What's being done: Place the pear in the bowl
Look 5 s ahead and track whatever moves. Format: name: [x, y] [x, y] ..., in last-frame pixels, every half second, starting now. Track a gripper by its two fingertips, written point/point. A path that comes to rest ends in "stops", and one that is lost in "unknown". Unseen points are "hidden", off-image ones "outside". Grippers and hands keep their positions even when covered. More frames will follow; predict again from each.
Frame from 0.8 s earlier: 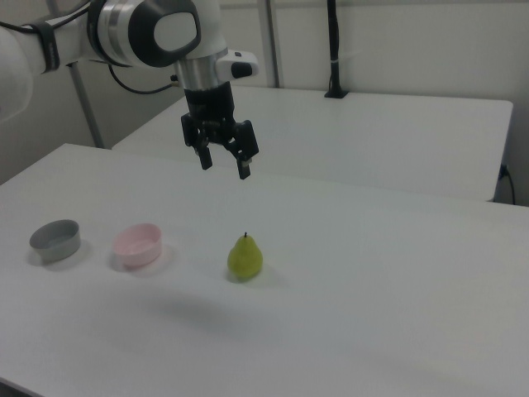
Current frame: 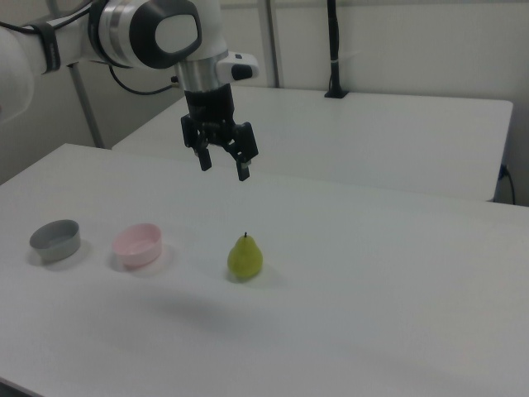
green pear: [246, 258] [246, 258] [246, 258] [246, 258] [248, 258] [250, 259] [252, 249] [250, 231] [233, 211] [172, 201] [141, 210]
gripper: [244, 179]/[209, 170] [247, 186]/[213, 177] [255, 220]/[219, 214] [254, 242]/[218, 238] [257, 254]/[222, 251] [261, 259]/[229, 258] [260, 261]/[235, 261] [261, 233]/[235, 233] [246, 215]/[220, 215] [178, 200]/[154, 200] [142, 214]/[118, 215]

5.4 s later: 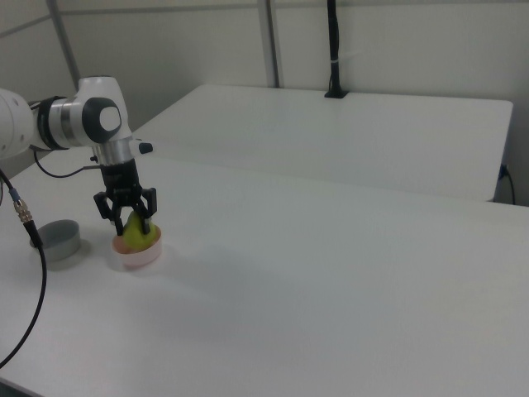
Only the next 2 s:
gripper: [147, 233]/[124, 234] [150, 233]/[117, 236] [159, 207]/[126, 209] [219, 199]/[186, 197] [261, 204]/[228, 198]

